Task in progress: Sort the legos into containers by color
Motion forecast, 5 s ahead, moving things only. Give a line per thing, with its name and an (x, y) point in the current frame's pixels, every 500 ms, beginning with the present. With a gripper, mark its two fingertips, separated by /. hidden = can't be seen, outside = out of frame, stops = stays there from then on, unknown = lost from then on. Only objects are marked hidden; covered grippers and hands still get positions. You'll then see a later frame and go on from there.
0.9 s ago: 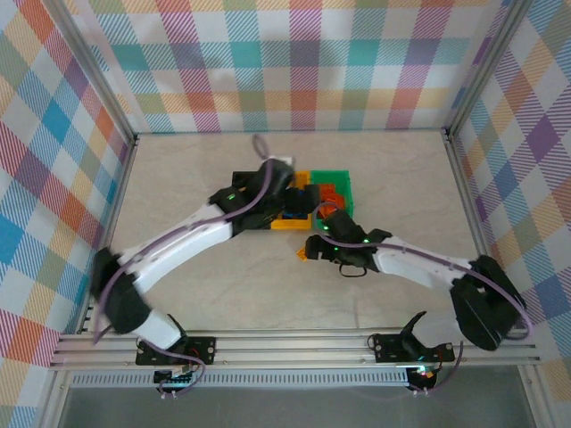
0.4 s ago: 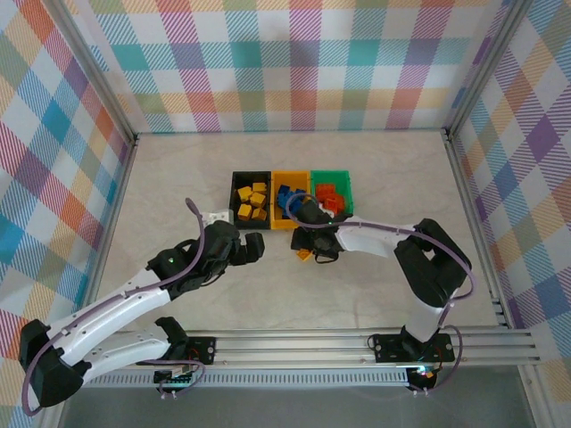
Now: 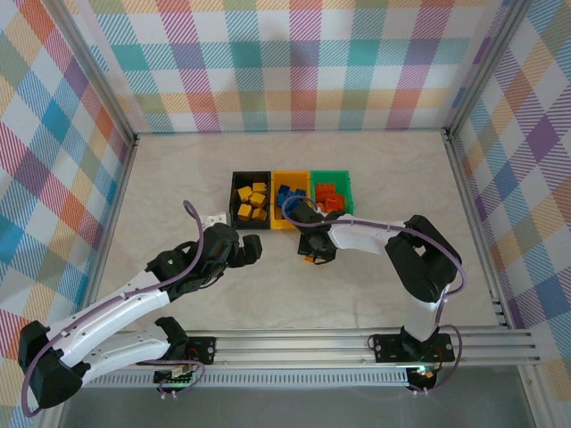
yellow lego brick: (310, 256) (298, 244) (222, 277) (209, 294) (195, 310) (185, 324) hidden (192, 300) (225, 286) (228, 281) (231, 277)
robot's left gripper: (221, 246)/(254, 241) (214, 246)/(247, 241) (199, 249)/(232, 243) (185, 262)/(220, 252) (179, 292)/(210, 274) (152, 251)/(185, 231) (146, 243)/(182, 225) (147, 244)/(184, 228) (151, 246)/(188, 230) (153, 249)/(189, 234) (156, 250)/(192, 235)
robot's right gripper: (306, 249)/(321, 252) (289, 238)/(300, 237) (240, 198)/(253, 196) (250, 226)/(273, 219) (240, 276)/(260, 263) (198, 317)/(209, 294) (184, 326)/(192, 301) (192, 305)/(203, 286) (238, 288)/(256, 268) (229, 296)/(247, 275) (222, 297)/(237, 276)

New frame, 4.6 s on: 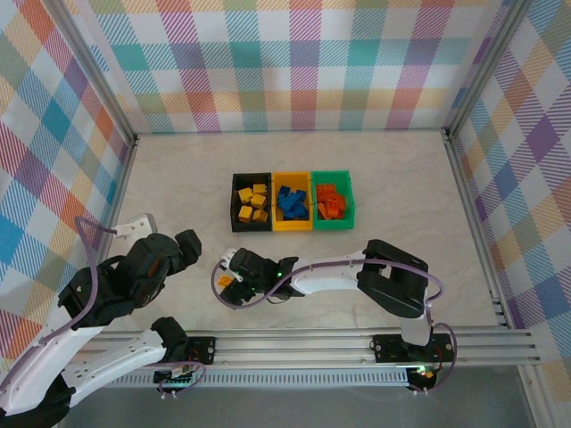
yellow lego brick: (227, 281) (232, 276) (237, 270) (248, 211) (259, 211) stops
robot's left gripper: (155, 251)/(190, 236) (156, 251)/(192, 236) (161, 253)/(197, 239) (168, 253)/(204, 241) (171, 252)/(207, 240) (192, 218)/(229, 215) (169, 215)/(200, 211) (175, 219)/(205, 214) (179, 213)/(209, 209) stops
robot's right gripper: (225, 294)/(243, 272) (223, 295)/(236, 277) (239, 287)/(245, 278) (244, 210)/(253, 205) (241, 197)/(266, 188) (296, 204)/(329, 200) (329, 214)/(363, 214) (358, 212)/(393, 215) (382, 206)/(416, 207) (381, 209)/(410, 211) (380, 208)/(410, 209)

